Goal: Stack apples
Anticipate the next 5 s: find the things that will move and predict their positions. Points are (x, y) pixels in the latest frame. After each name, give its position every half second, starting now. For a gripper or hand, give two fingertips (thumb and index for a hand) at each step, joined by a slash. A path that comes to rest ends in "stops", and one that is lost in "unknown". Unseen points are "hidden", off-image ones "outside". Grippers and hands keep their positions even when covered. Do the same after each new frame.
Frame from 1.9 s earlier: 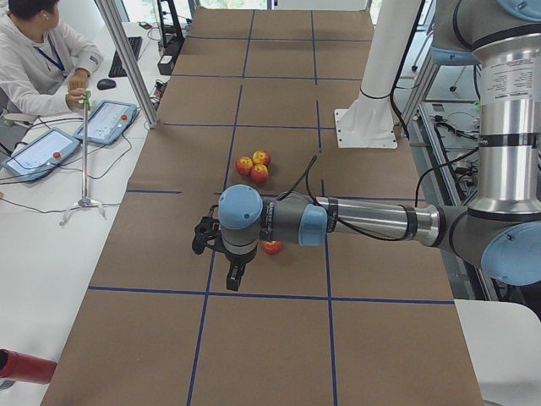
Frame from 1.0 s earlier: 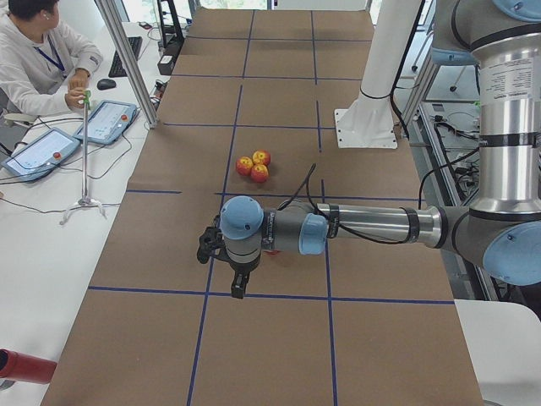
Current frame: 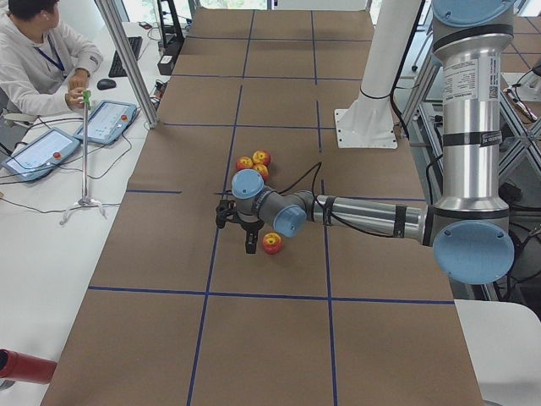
red-yellow apple: (271, 244) (271, 244) (271, 244) (271, 240) (271, 236) (260, 194) (255, 158) stops
robot's left gripper: (253, 250)/(256, 227) (264, 251)/(266, 228) (270, 255)/(272, 233) (273, 257)/(275, 236) (273, 251)/(274, 234) (260, 203)/(261, 187) (258, 163)/(257, 149) stops

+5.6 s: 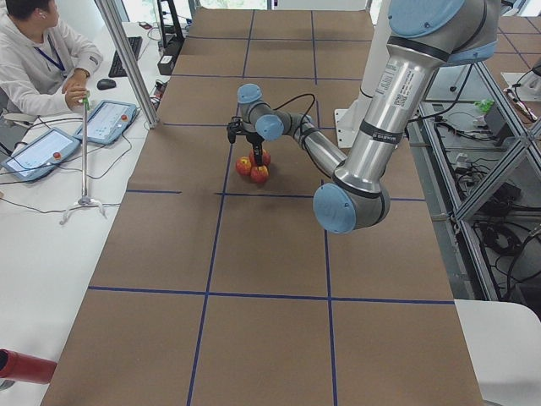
human hand on the left: (82, 89)/(88, 93) (82, 88)/(87, 92) (81, 87)/(87, 91) (82, 88)/(88, 92) (83, 89)/(89, 93) (83, 89)/(89, 93) (80, 83)/(85, 86) (69, 62)/(74, 61) (59, 41)/(63, 36) (51, 27)/(55, 18) (50, 26)/(52, 18)
robot's left gripper: (260, 165)/(260, 153) (260, 165)/(260, 153) (259, 167)/(259, 151) (259, 165)/(259, 149) (254, 156)/(254, 138) (247, 163)/(248, 145) (241, 215)/(248, 193) (241, 284)/(250, 254) (248, 309)/(253, 276) stops

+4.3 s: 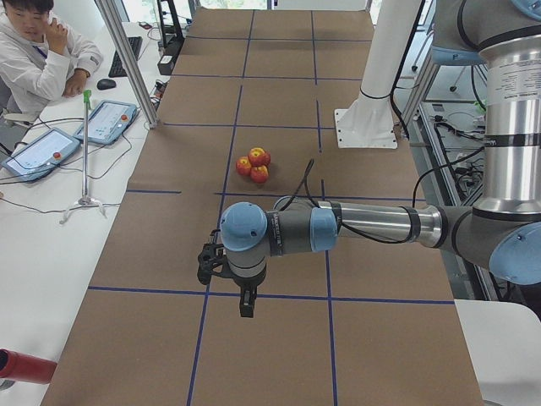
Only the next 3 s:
human hand on the left: (52, 27)/(55, 19) (51, 26)/(54, 18) (47, 26)/(45, 19) (47, 26)/(44, 19) (46, 26)/(44, 19) (46, 27)/(46, 21) (46, 29)/(48, 22)
robot's left gripper: (250, 309)/(254, 275) (251, 310)/(256, 276) (248, 308)/(253, 274) (242, 302)/(248, 269) (238, 299)/(244, 266) stops

